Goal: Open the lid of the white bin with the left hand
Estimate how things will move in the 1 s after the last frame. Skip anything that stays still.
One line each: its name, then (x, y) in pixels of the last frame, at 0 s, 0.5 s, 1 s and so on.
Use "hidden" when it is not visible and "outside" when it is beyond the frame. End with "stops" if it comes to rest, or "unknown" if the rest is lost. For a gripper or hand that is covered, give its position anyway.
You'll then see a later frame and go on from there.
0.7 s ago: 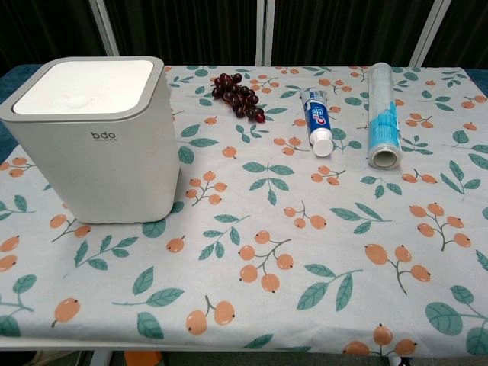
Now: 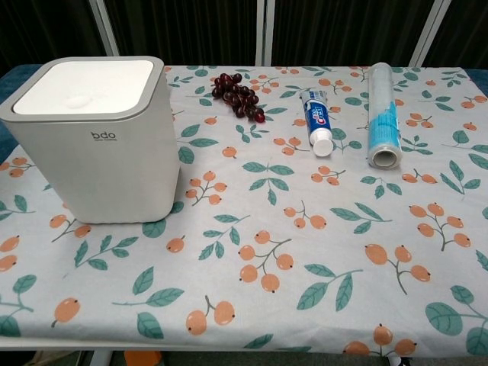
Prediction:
white bin lid: (85, 87) (87, 87) (80, 60)

